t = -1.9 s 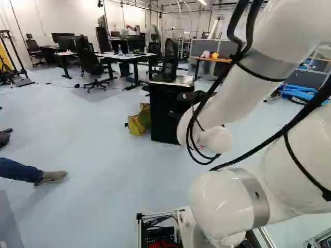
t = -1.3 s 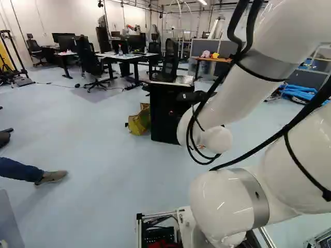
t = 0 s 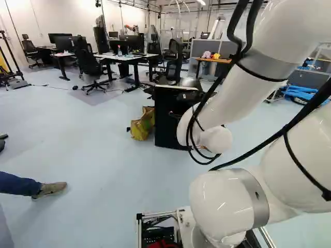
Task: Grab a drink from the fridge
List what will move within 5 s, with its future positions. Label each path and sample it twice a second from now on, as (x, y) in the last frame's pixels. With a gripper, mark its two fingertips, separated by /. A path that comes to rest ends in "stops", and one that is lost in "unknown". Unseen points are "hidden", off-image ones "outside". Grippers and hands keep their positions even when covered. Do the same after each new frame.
black mini fridge door: (176, 119) (179, 120) (179, 122) (176, 125) (174, 126) (177, 128) (182, 130) (185, 132) (188, 134) (189, 135) (190, 136)

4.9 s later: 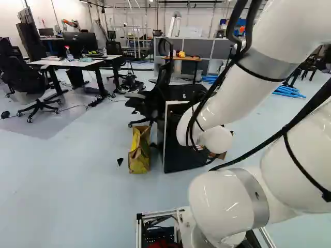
robot's right gripper: (171, 113)/(194, 112) (171, 113)/(194, 112) (169, 112)/(191, 111) (165, 111)/(187, 110) (162, 109)/(184, 110) (160, 107)/(182, 110) (158, 109)/(180, 113) (157, 113)/(179, 117) (155, 114)/(177, 118) stops

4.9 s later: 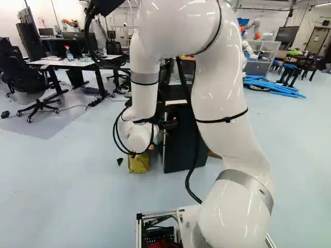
robot's right gripper: (155, 114)/(174, 119) (157, 112)/(176, 119) (159, 110)/(176, 118) (161, 109)/(178, 117) (165, 109)/(182, 117) (166, 108)/(182, 117) (166, 108)/(182, 117) (167, 107)/(183, 116) (169, 107)/(185, 116) (170, 108)/(186, 117) (171, 109)/(187, 118)

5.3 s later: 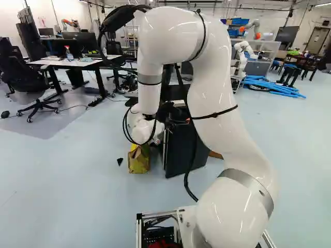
black mini fridge door: (192, 141) (193, 143) (195, 145) (197, 148) (199, 150) (202, 152) (206, 154) (212, 157) (219, 157) (226, 156) (232, 155)
robot's right gripper: (171, 111)/(189, 120) (174, 113)/(191, 122) (176, 116)/(195, 125) (181, 118)/(200, 127) (188, 121)/(208, 131) (197, 124)/(217, 136) (208, 128)/(228, 143) (221, 133)/(240, 151) (234, 138)/(249, 160) (242, 139)/(250, 163) (247, 138)/(250, 160)

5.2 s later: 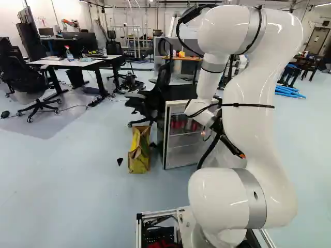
black mini fridge door: (234, 154) (238, 151) (242, 149) (244, 147) stops
robot's right gripper: (250, 137)/(250, 158) (255, 134)/(252, 154) (258, 132)/(252, 150) (260, 129)/(254, 146) (259, 126)/(257, 145) (253, 122)/(259, 141) (247, 119)/(259, 137) (239, 117)/(256, 133) (224, 115)/(244, 127) (208, 115)/(230, 124) (193, 120)/(215, 125)

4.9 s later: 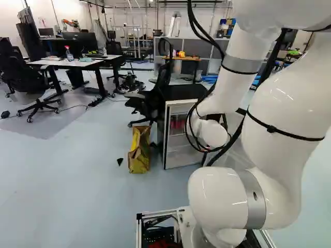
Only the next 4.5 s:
robot's right gripper: (196, 119)/(218, 124) (184, 126)/(205, 127) (180, 131)/(201, 131) (179, 133)/(198, 133) (180, 131)/(199, 132) (181, 130)/(199, 131) (181, 132)/(199, 133) (182, 133)/(199, 134) (183, 131)/(199, 132) (183, 129)/(199, 130)

